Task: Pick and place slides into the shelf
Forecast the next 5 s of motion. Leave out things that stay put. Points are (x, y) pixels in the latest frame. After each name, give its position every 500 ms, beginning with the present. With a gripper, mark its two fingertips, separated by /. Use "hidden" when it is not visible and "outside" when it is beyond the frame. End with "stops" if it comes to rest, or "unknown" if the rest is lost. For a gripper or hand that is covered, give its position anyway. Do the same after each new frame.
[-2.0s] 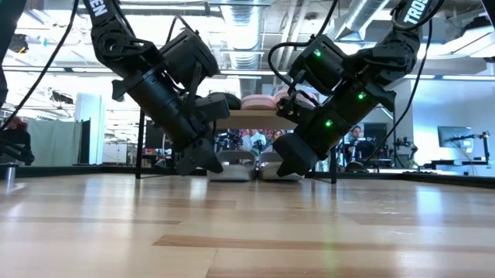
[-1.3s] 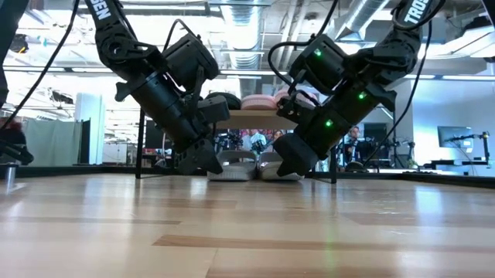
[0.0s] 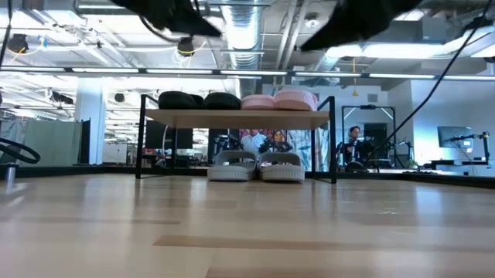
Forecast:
robot's left gripper: (223, 42)/(223, 42) outside outside outside outside (126, 2)/(126, 2) (125, 3)/(125, 3) (132, 20)/(132, 20) (131, 10)/(131, 10) (136, 19)/(136, 19) (140, 42)/(140, 42)
robot's right gripper: (298, 56)/(298, 56) (332, 3)/(332, 3) outside outside (407, 6)/(407, 6) outside (424, 8)/(424, 8) (419, 21)/(419, 21) (422, 23)/(422, 23) (408, 41)/(408, 41) (405, 50)/(405, 50)

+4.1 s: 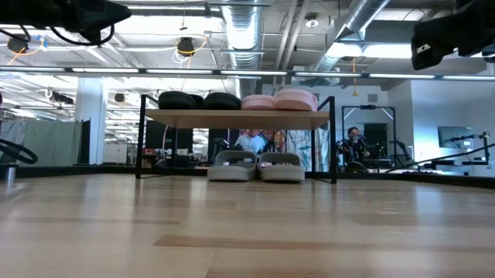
robot's left gripper: (133, 14)/(133, 14) (138, 29)/(138, 29) (140, 44)/(139, 44) (139, 48)/(138, 48) (140, 59)/(140, 59) (139, 60)/(139, 60) (130, 40)/(130, 40) (129, 65)/(129, 65) stops
robot's right gripper: (416, 27)/(416, 27) (405, 49)/(405, 49) (407, 51)/(407, 51) (405, 56)/(405, 56) (397, 59)/(397, 59) (395, 71)/(395, 71) (395, 70)/(395, 70) (395, 70)/(395, 70) (394, 71)/(394, 71) (390, 76)/(390, 76) (390, 76)/(390, 76)

